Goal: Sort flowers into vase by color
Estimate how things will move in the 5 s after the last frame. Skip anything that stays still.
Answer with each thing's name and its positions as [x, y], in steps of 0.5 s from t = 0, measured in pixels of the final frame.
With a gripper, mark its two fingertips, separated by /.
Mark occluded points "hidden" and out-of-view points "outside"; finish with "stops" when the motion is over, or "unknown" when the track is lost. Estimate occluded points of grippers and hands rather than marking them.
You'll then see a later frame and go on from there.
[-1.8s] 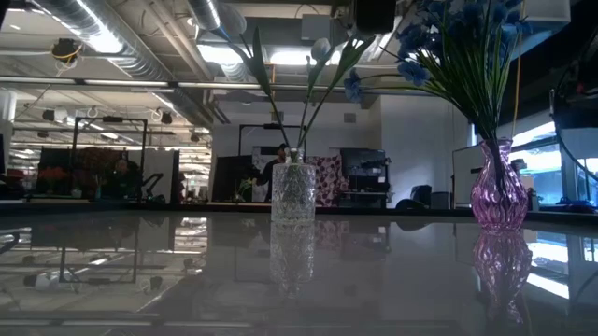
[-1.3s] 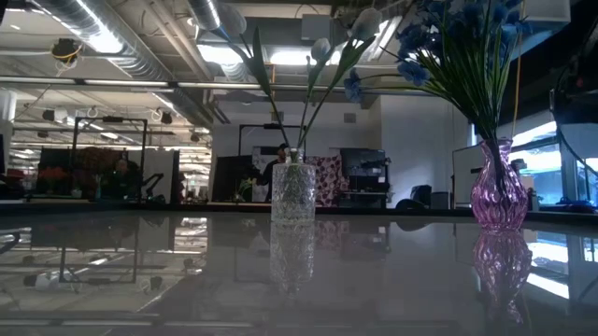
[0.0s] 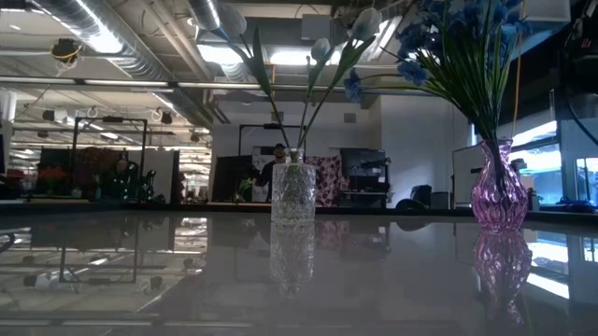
robot's left gripper: outside outside outside outside outside [176, 60]/[176, 59] [156, 5]/[155, 3] outside outside outside outside
robot's right gripper: outside outside outside outside outside [494, 33]/[494, 33] outside outside outside outside outside

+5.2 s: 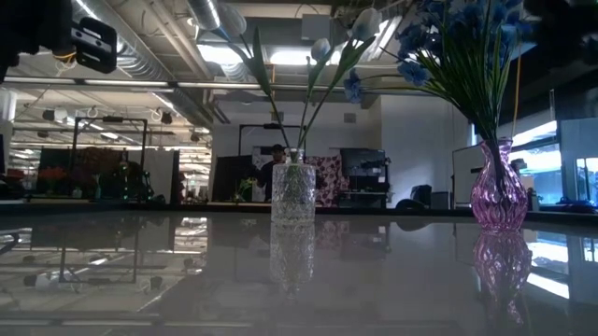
robot's left gripper: outside outside outside outside outside [154, 84]/[152, 82] [150, 81]/[149, 80] [139, 74]/[138, 73] stops
robot's right gripper: [514, 37]/[514, 37] [494, 95]/[494, 95] [469, 115]/[469, 115] [457, 113]/[457, 113] stops

